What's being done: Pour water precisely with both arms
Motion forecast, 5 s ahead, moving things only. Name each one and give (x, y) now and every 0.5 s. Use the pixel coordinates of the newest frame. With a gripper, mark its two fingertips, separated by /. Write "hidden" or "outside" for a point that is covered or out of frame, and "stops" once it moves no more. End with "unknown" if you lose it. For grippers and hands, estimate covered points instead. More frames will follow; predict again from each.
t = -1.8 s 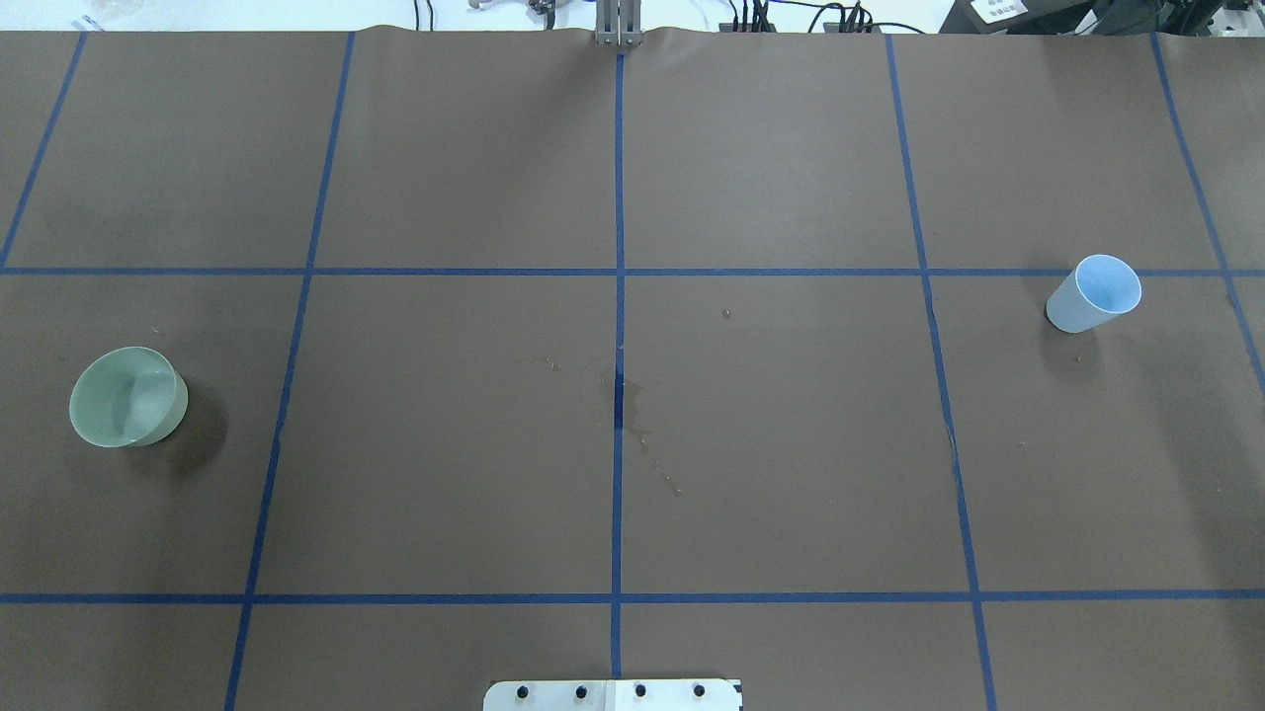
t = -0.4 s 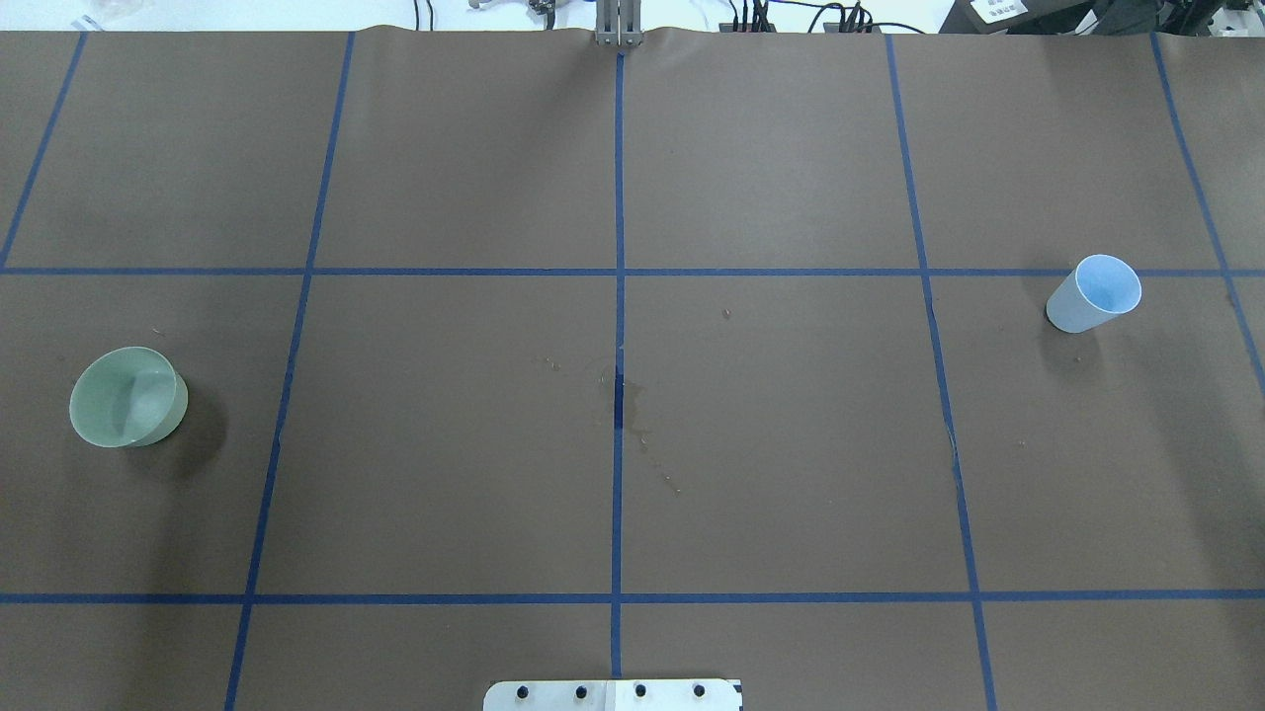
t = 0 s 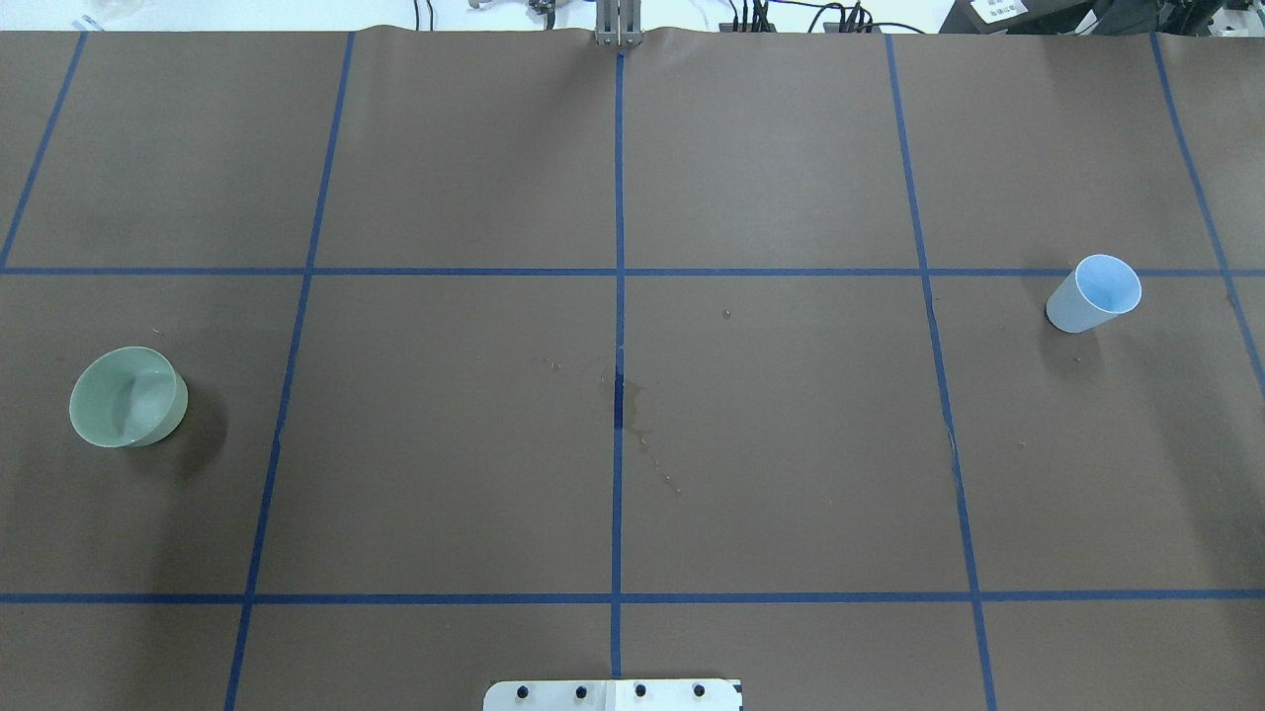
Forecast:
pale green bowl: (129, 397) (129, 397) (129, 397) (129, 397) (129, 397) (127, 403) (147, 399) (236, 354) (410, 323) (560, 345) (594, 363)
robot's left gripper: outside outside outside outside/(65, 351) (42, 375)/(104, 394) (77, 392)/(106, 402) (109, 392)/(111, 393) (181, 340)/(183, 341) (367, 313)/(369, 313) (545, 344)/(547, 344) (576, 365)/(578, 365)

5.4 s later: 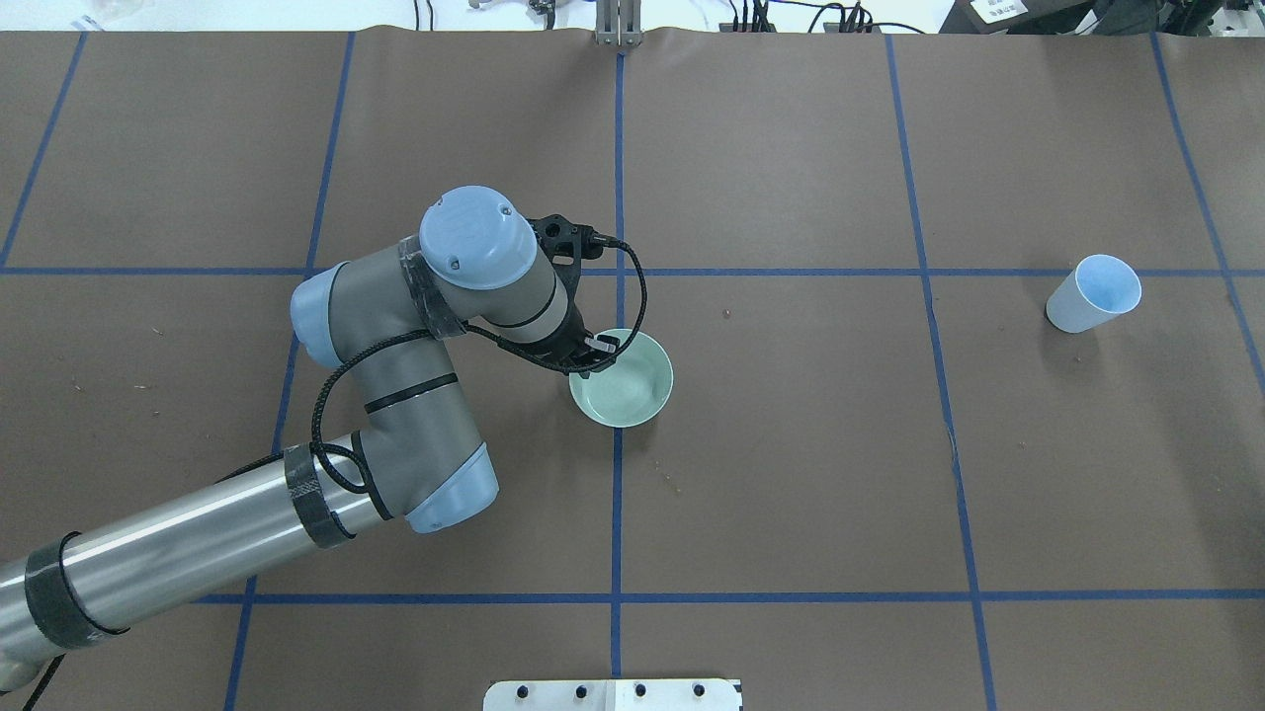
robot's left gripper: (574, 369)/(585, 371) (543, 329)/(605, 338) (436, 253)/(511, 266) (167, 199)/(238, 230) outside outside outside stops
robot's right gripper: outside outside outside outside (1225, 283)/outside (1121, 288)/(1207, 293) (1052, 308)/(1140, 323) (1047, 318)/(1130, 343) (1048, 305)/(1123, 336) (1046, 298)/(1117, 330) (1039, 298)/(1108, 329)

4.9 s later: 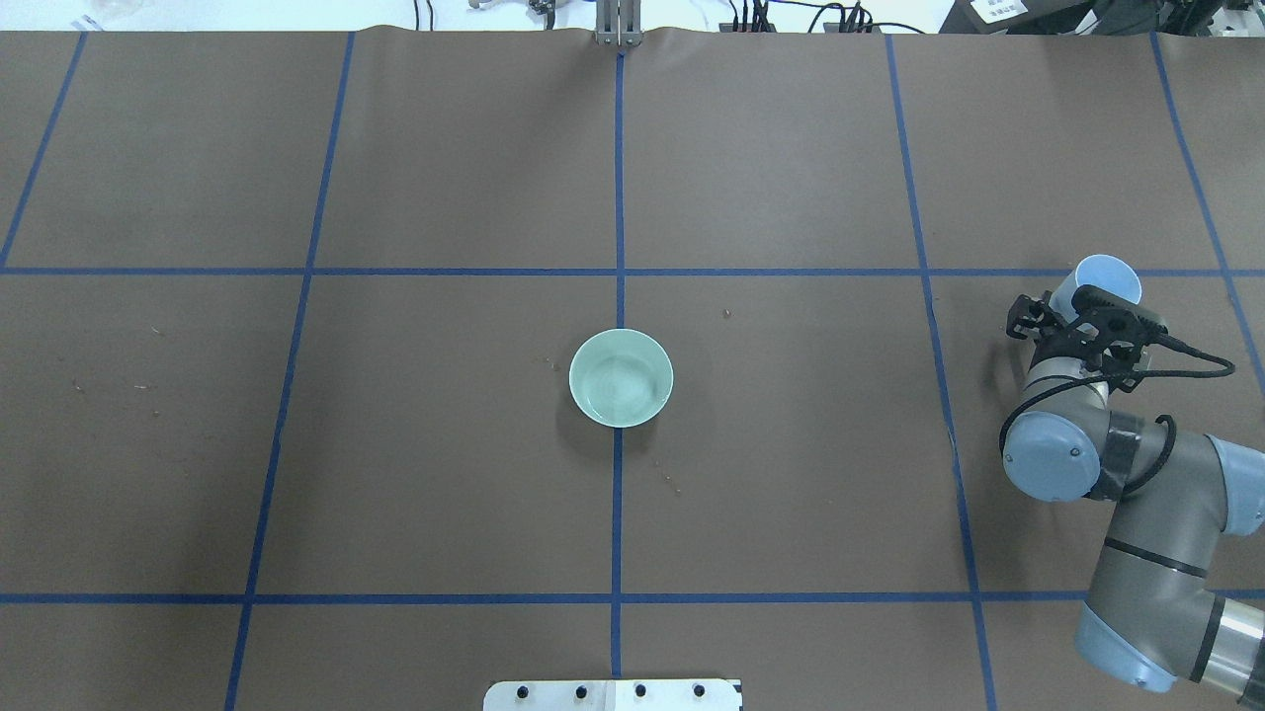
light blue cup: (1093, 292) (1093, 292) (1094, 292) (1099, 290) (1109, 280) (1108, 262) (1050, 248) (992, 233) (915, 248) (824, 307) (752, 376)
robot's right gripper: (1045, 299)/(1116, 331) (1037, 294)/(1106, 325) (1054, 286)/(1124, 317) (1067, 276)/(1135, 308) (1082, 268)/(1135, 293) (1086, 249)/(1141, 272) (1043, 228)/(1100, 247) (970, 221)/(1028, 230) (871, 245)/(928, 237) (782, 322)/(832, 294) (722, 401)/(757, 355)

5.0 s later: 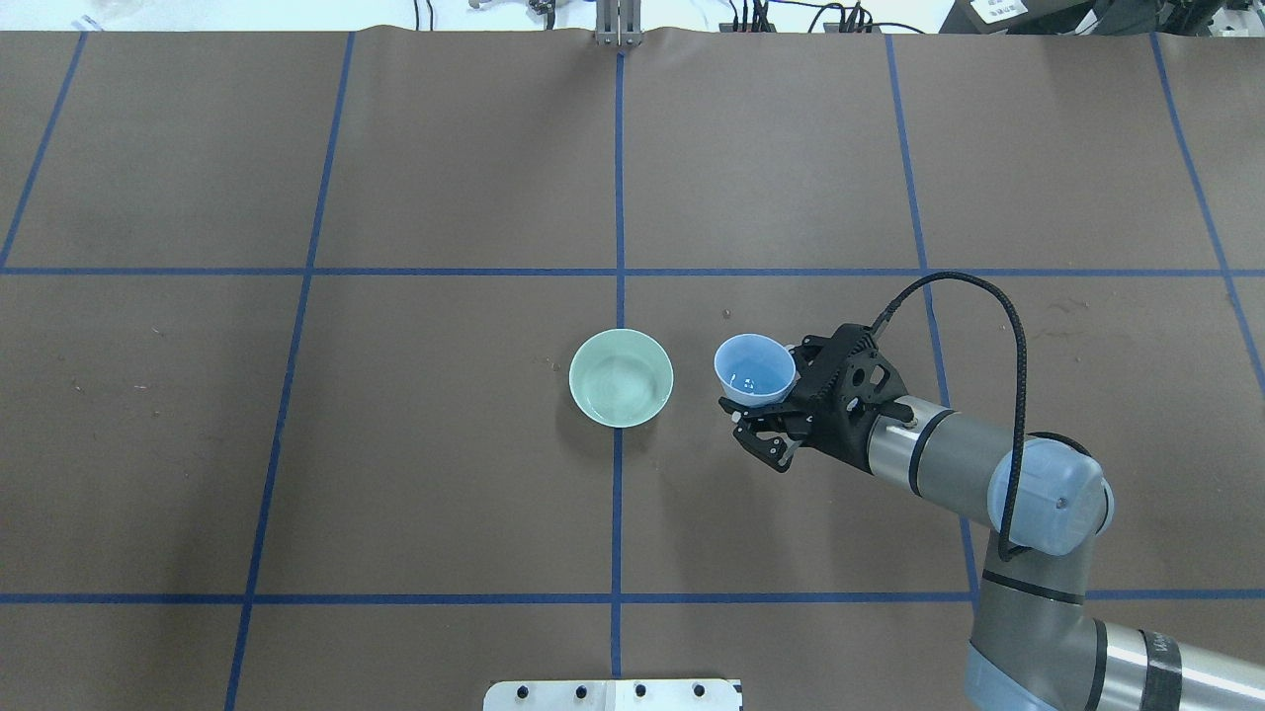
light blue cup: (753, 375) (709, 383) (680, 371) (679, 372) (678, 373) (675, 372) (672, 371) (670, 371) (668, 371) (666, 370) (656, 365)
robot's right gripper: (723, 400)/(758, 354) (679, 414)/(708, 364) (663, 405)/(689, 353) (658, 402)/(684, 350) (666, 406)/(692, 355) (664, 409)/(691, 357) (661, 409)/(687, 357) (661, 410)/(687, 357) (659, 409)/(684, 356) (659, 409)/(684, 356) (646, 403)/(672, 349)

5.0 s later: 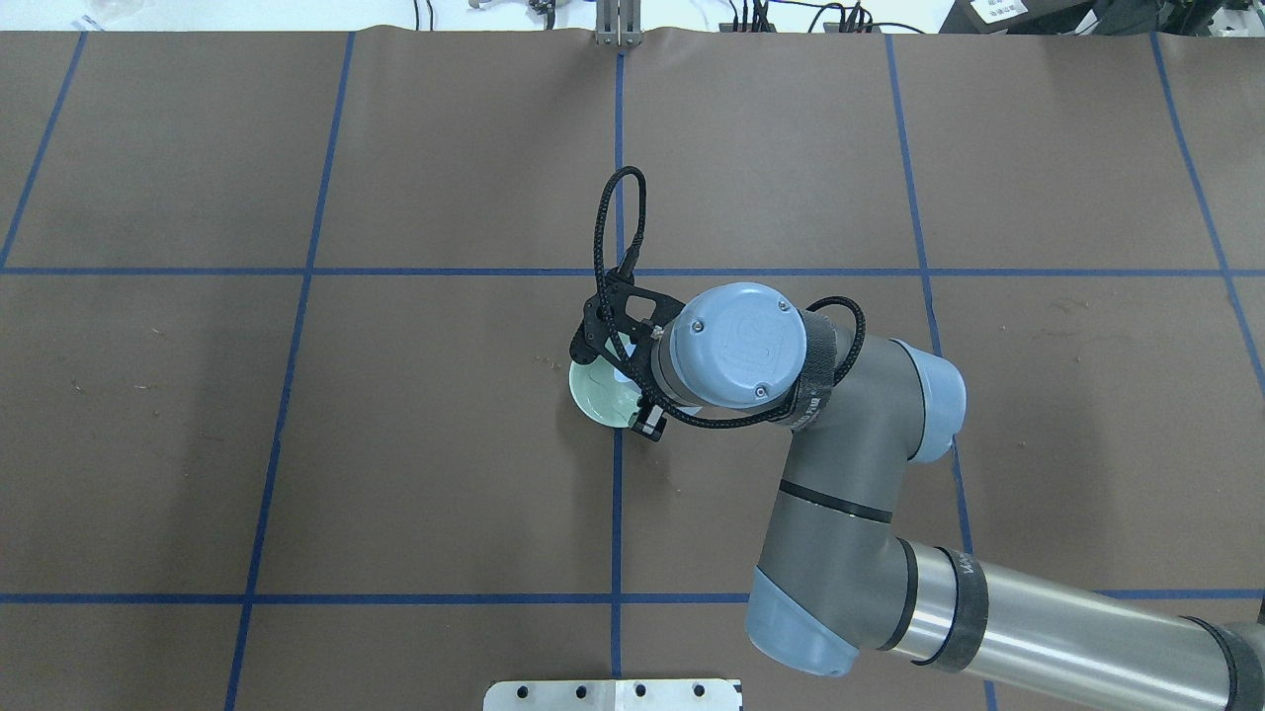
light blue cup: (656, 365) (644, 351) (665, 316) (730, 254) (816, 217) (918, 207) (1019, 220) (1087, 251) (1120, 253) (1119, 259) (1099, 279)
robot's right gripper: (646, 403)/(672, 350) (626, 388)/(655, 336) (633, 344)/(673, 301) (686, 265)/(738, 239) (782, 222)/(837, 203) (875, 211)/(932, 201) (979, 220)/(1035, 220) (1048, 247)/(1101, 250) (1084, 248)/(1139, 251) (1079, 255)/(1134, 257) (1059, 269)/(1120, 270)

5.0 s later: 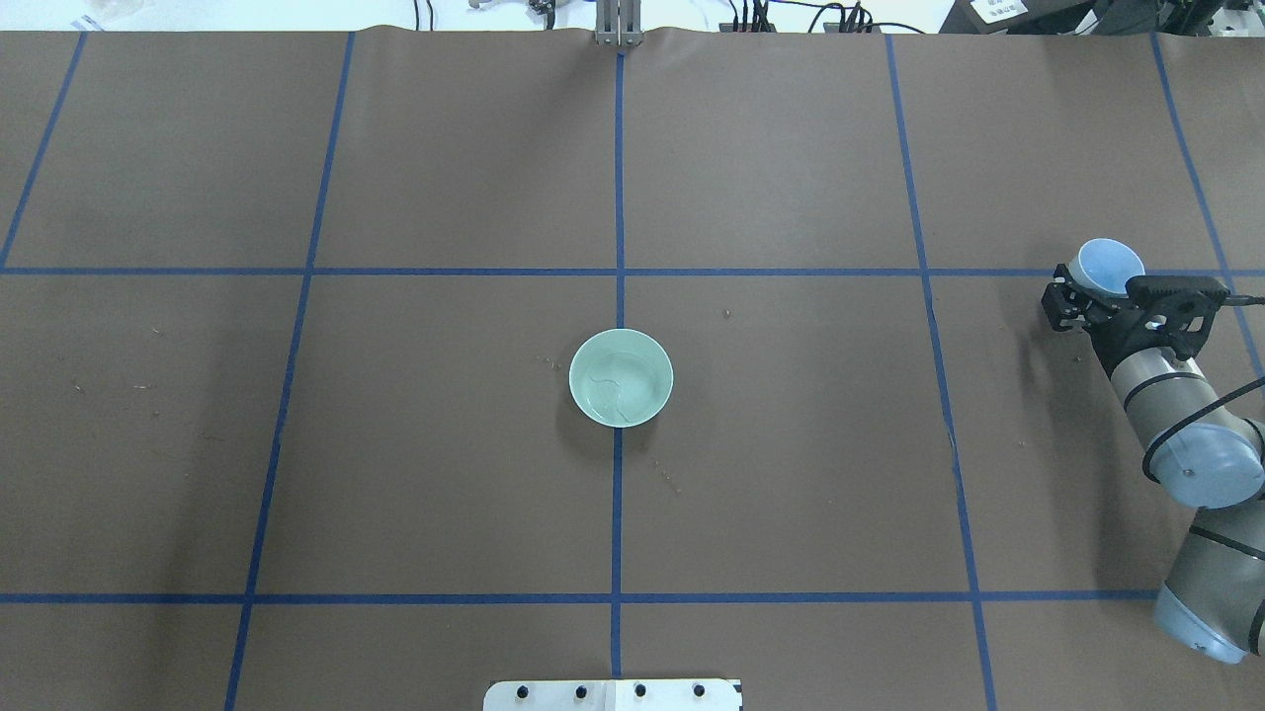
robot's left gripper: outside outside outside outside outside outside outside outside outside (12, 190)/(90, 189) (172, 197)/(252, 197)
robot's right gripper: (1059, 268)/(1119, 270) (1051, 272)/(1125, 274) (1059, 255)/(1135, 257) (1068, 238)/(1146, 239) (1035, 223)/(1110, 220) (1049, 202)/(1121, 193) (1133, 169)/(1204, 157) (1221, 186)/outside outside outside outside

